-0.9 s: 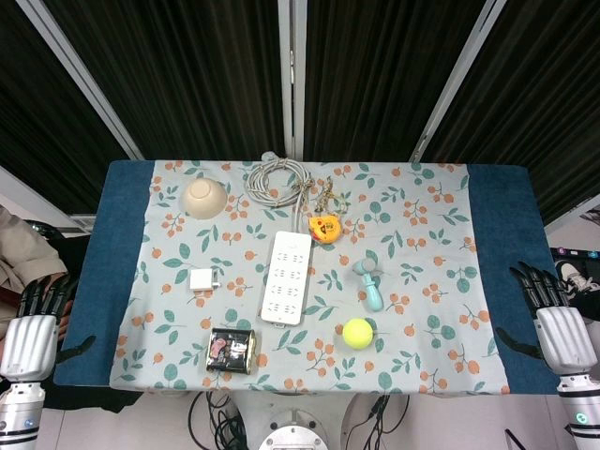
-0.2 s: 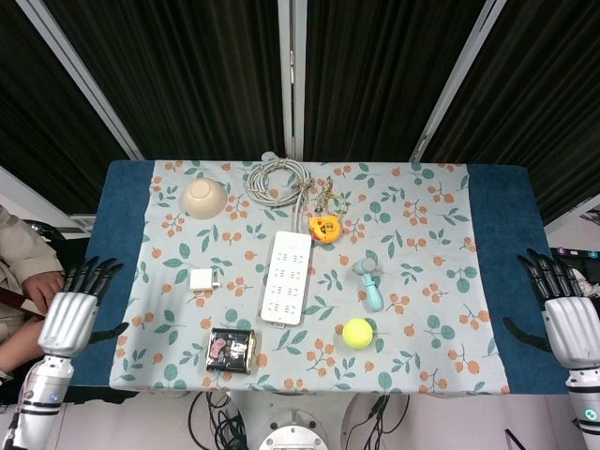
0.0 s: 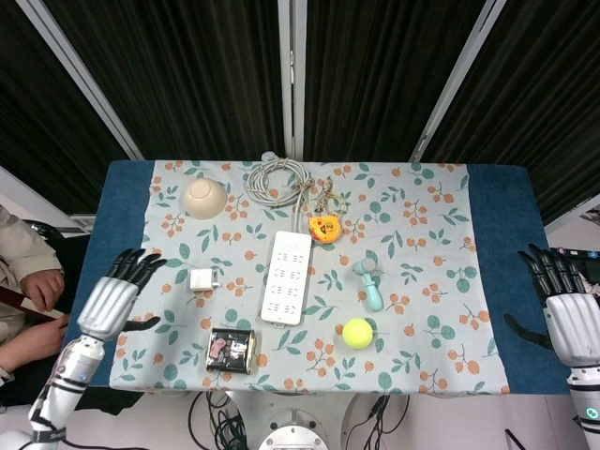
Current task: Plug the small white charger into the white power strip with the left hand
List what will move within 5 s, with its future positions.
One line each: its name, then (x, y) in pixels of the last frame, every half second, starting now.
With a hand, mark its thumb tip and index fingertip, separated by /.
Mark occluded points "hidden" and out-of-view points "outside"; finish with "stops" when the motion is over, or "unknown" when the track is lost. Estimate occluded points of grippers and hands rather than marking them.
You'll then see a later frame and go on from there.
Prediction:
small white charger: (202, 279) (202, 279) (202, 279) (201, 277) (197, 272) (196, 272) (195, 272) (193, 271) (195, 270) (201, 270) (202, 272)
brown and cream folded fan: (29, 305) (30, 305) (30, 307) (32, 307) (32, 306) (31, 304) (31, 304) (31, 298) (31, 295) stops
left robot hand: (160, 319)/(167, 261) (209, 321)/(228, 264) (200, 323)/(217, 268) (197, 315)/(210, 260) (196, 306)/(205, 250) (203, 290)/(205, 252) (198, 283)/(196, 259) (189, 281)/(192, 261) (187, 279)/(194, 261) (192, 278)/(201, 261) (196, 283)/(208, 255)
human hand on the left: (68, 316)/(68, 327) (69, 312)/(68, 324) (70, 309)/(68, 323) (69, 311)/(68, 321) (69, 310)/(68, 321) (69, 309)/(68, 320) (68, 308)/(68, 319) (69, 307)/(69, 318) (69, 304)/(69, 315) (64, 298)/(69, 307) (63, 298)/(70, 305)
human hand on the right: (43, 309)/(52, 307) (47, 308)/(54, 305) (46, 304)/(54, 304) (46, 303)/(54, 303) (48, 302)/(55, 302) (46, 302)/(54, 301) (49, 299)/(56, 303) (57, 299)/(65, 303) (60, 297)/(69, 301) (59, 293)/(67, 300) (58, 292)/(65, 299)

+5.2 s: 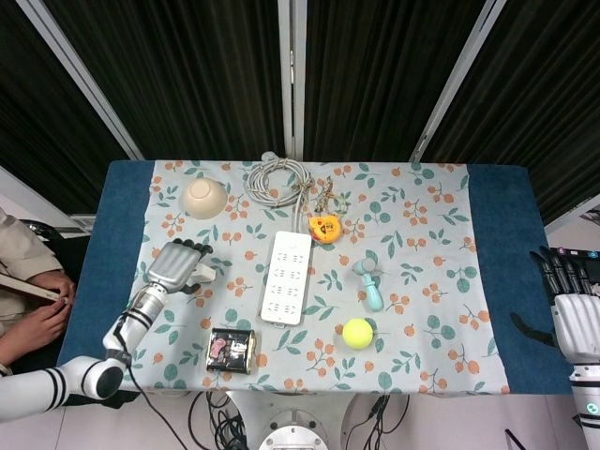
small white charger: (202, 273) (201, 271) (201, 271) (207, 264) (237, 259) (262, 261) (274, 265) (277, 265) stops
brown and cream folded fan: (28, 290) (28, 290) (28, 290) (27, 288) (26, 288) (27, 290) (30, 291) (31, 301) (30, 305) (25, 305) (15, 307)
left robot hand: (199, 285)/(212, 251) (202, 284)/(205, 259) (202, 280)/(206, 262) (209, 272)/(213, 256) (239, 267)/(244, 251) (263, 269)/(269, 253) (277, 275)/(282, 258) (279, 276)/(285, 260) stops
human hand on the left: (64, 300)/(70, 306) (65, 301)/(71, 305) (64, 299)/(71, 302) (60, 298)/(68, 301) (60, 301)/(68, 304) (62, 303)/(70, 306) (64, 303)/(69, 306) (64, 303)/(69, 307) (64, 301)/(69, 306) (57, 300)/(62, 305) (37, 299)/(48, 304)
human hand on the right: (57, 291)/(64, 298) (58, 292)/(65, 299) (59, 290)/(65, 297) (55, 289)/(62, 296) (53, 289)/(60, 298) (53, 290)/(60, 298) (53, 288)/(61, 297) (51, 294)/(61, 295) (51, 295)/(61, 296) (52, 297)/(65, 303) (47, 303)/(61, 313)

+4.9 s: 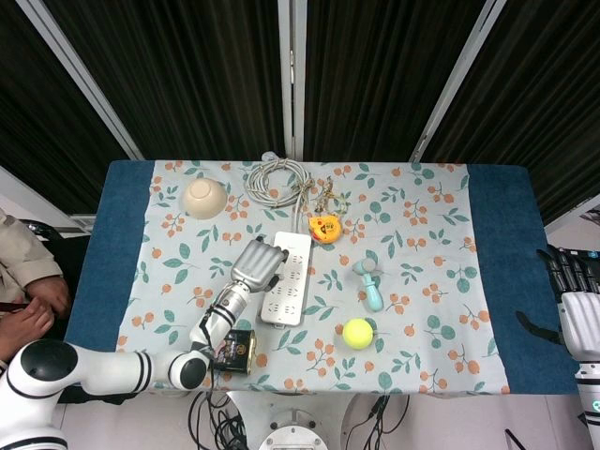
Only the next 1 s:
left robot hand: (277, 278)/(285, 262) (279, 278)/(287, 262) (276, 291)/(292, 253)

